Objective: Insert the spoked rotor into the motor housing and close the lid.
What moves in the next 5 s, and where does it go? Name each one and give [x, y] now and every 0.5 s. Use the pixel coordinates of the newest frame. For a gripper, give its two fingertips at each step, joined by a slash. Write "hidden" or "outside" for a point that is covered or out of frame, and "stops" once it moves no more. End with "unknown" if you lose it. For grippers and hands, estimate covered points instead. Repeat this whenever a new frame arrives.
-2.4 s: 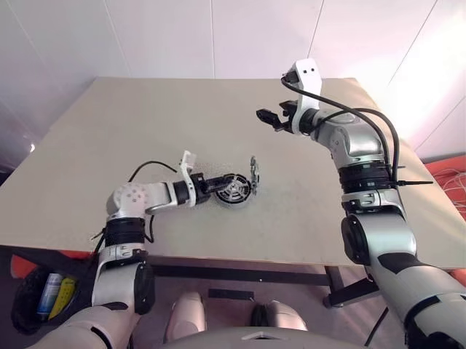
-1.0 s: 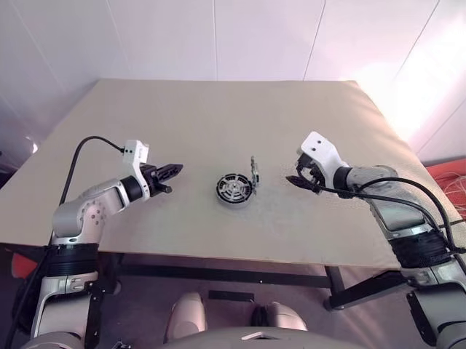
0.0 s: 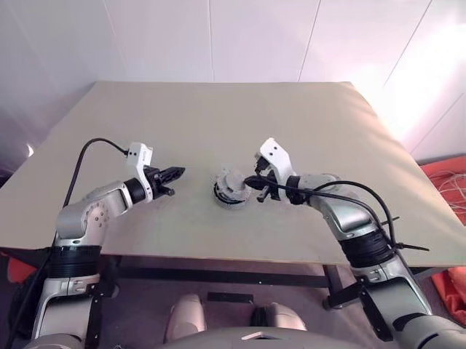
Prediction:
left gripper: [186, 169]/[183, 172] [190, 174]/[187, 178] [195, 174]/[192, 178] [201, 172]/[198, 175] [202, 172]/[199, 174] [199, 172]/[197, 175] [198, 172]/[195, 175] [194, 177]/[191, 180] stops
right gripper: [243, 181]/[246, 180] [229, 185]/[231, 182] [224, 168]/[226, 166] [228, 180]/[237, 168] [223, 189]/[236, 170] [221, 195]/[235, 173] [218, 199]/[232, 176] [216, 192]/[228, 173] stops

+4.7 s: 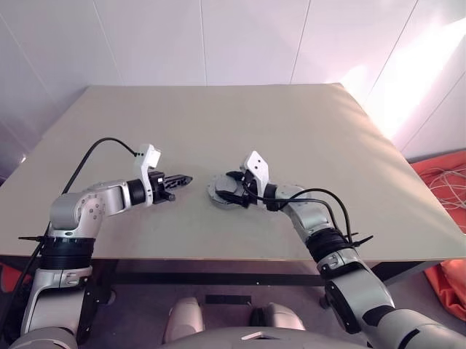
left gripper: [193, 178]/[190, 181] [191, 177]/[188, 180] [196, 177]/[193, 180] [205, 175]/[202, 179] [221, 178]/[218, 181] [228, 180]/[225, 183] [227, 186]/[224, 189] [225, 184]/[222, 188] [221, 182]/[218, 186] [218, 181]/[215, 184] [193, 167]/[190, 171]
right gripper: [215, 191]/[226, 174] [216, 193]/[226, 174] [217, 194]/[226, 175] [218, 194]/[226, 175] [218, 194]/[227, 175] [218, 195]/[227, 175] [218, 195]/[227, 175] [220, 189]/[231, 168] [222, 175]/[235, 153] [221, 176]/[234, 154] [215, 190]/[226, 166]

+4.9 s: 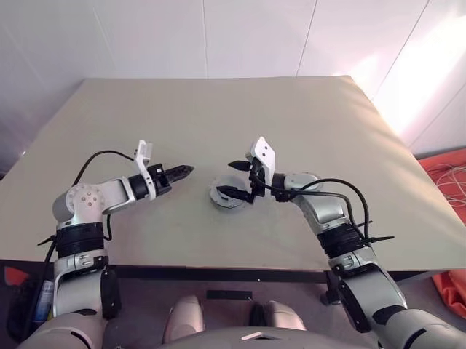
left gripper: [194, 167]/[191, 171] [185, 167]/[182, 171] [184, 166]/[182, 169] [186, 165]/[183, 169] [189, 166]/[186, 169] [190, 166]/[187, 170] [196, 168]/[193, 172] [206, 172]/[203, 175] [214, 175]/[211, 179] [224, 181]/[222, 184] [229, 184]/[226, 187]
right gripper: [216, 188]/[227, 164] [214, 200]/[224, 175] [216, 197]/[225, 175] [217, 195]/[226, 175] [217, 195]/[225, 176] [217, 196]/[225, 176] [218, 196]/[224, 176] [218, 196]/[225, 176] [220, 195]/[227, 175] stops

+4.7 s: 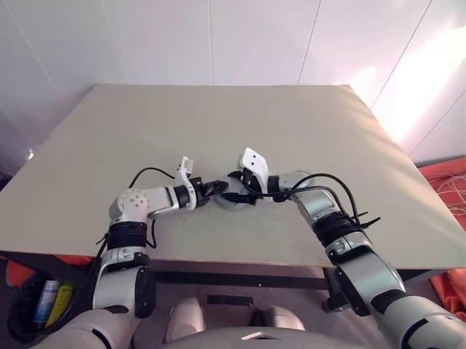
grey motor housing with lid: [232, 192] [233, 193] [232, 194] [231, 194] [230, 195] [230, 194] [226, 192] [219, 183] [211, 170] [203, 157] [205, 152]
left gripper: [229, 184]/[226, 187] [230, 185]/[227, 187] [229, 184]/[226, 187] [229, 181]/[226, 184] [225, 179]/[222, 182] [216, 183]/[213, 186] [209, 187]/[206, 190] [201, 183]/[199, 187] [191, 176]/[188, 180] [180, 169]/[178, 174] [169, 163]/[168, 169]
right gripper: [220, 195]/[227, 175] [222, 197]/[231, 174] [224, 193]/[234, 170] [233, 163]/[247, 151] [244, 183]/[259, 191] [228, 183]/[243, 195] [225, 181]/[238, 192] [220, 172]/[232, 184] [214, 158]/[224, 171] [207, 145]/[216, 159] [208, 140]/[217, 155]

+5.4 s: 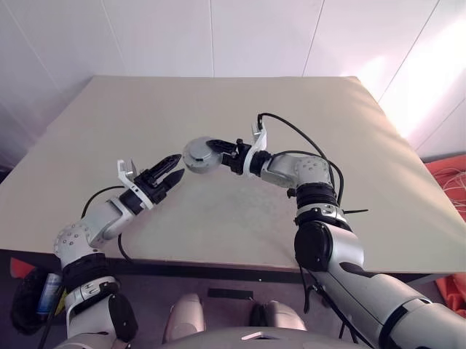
grey motor housing with lid: [202, 155] [208, 145] [195, 156] [196, 156] [197, 156] [176, 153] [128, 150] [102, 173] [89, 181] [75, 187] [107, 172]
left gripper: [181, 154]/[185, 169] [186, 144]/[194, 159] [196, 151]/[197, 171] [187, 147]/[189, 168] [189, 147]/[189, 167] [169, 146]/[170, 163] [119, 144]/[125, 159] [91, 164]/[98, 179] [61, 172]/[69, 186] [26, 185]/[40, 192] [138, 89]/[164, 97]
right gripper: [206, 142]/[215, 157] [213, 132]/[221, 148] [198, 143]/[208, 159] [198, 143]/[208, 159] [199, 143]/[209, 159] [203, 132]/[215, 151] [217, 123]/[228, 139] [215, 129]/[226, 145] [215, 132]/[227, 148] [218, 135]/[230, 146] [226, 130]/[242, 126]

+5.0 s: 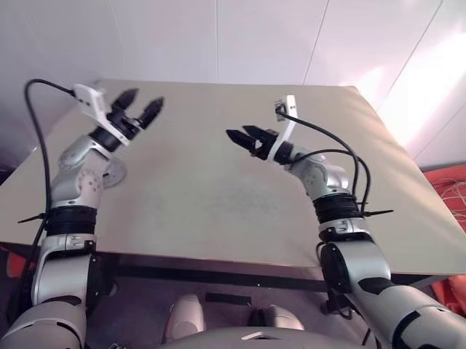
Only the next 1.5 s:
left gripper: [138, 89]/[164, 97] [208, 145]/[226, 163] [215, 156]/[232, 177] [216, 158]/[234, 177]
right gripper: [226, 130]/[242, 126] [266, 174]/[280, 154] [251, 172]/[266, 151] [250, 169]/[266, 149]

